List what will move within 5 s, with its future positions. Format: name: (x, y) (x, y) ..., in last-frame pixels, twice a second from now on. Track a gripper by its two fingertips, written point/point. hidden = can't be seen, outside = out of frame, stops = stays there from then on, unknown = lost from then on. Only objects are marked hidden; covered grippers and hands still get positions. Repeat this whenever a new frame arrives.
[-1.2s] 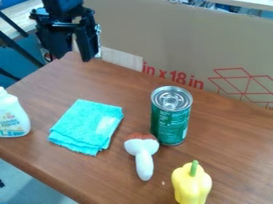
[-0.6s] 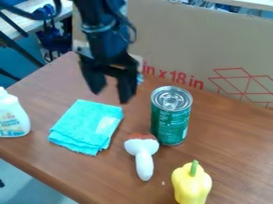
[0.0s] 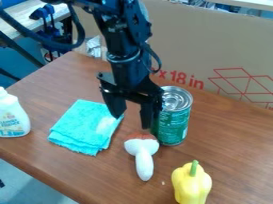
white toy mushroom with brown cap: (142, 153) (142, 153) (142, 153) (142, 153) (142, 148) (136, 126) (87, 71) (17, 37) (4, 47) hidden (1, 84)
black robot gripper: (118, 118)/(146, 128) (121, 143)/(152, 153) (122, 155)/(154, 164) (124, 165)/(156, 173) (128, 162)/(155, 169) (124, 139)/(139, 143) (69, 82)/(86, 87) (3, 48)/(17, 53) outside outside (0, 92)/(0, 97)

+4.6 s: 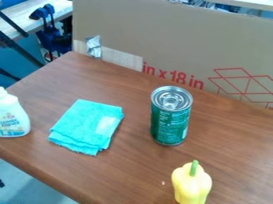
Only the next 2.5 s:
white toy mushroom with brown cap: hidden (1, 84) (9, 88) (11, 91) (13, 95) (15, 97)
black robot gripper: outside (0, 92)/(0, 97) (0, 93)/(11, 97) (0, 87)/(15, 92) (0, 81)/(18, 87) (0, 76)/(21, 83)

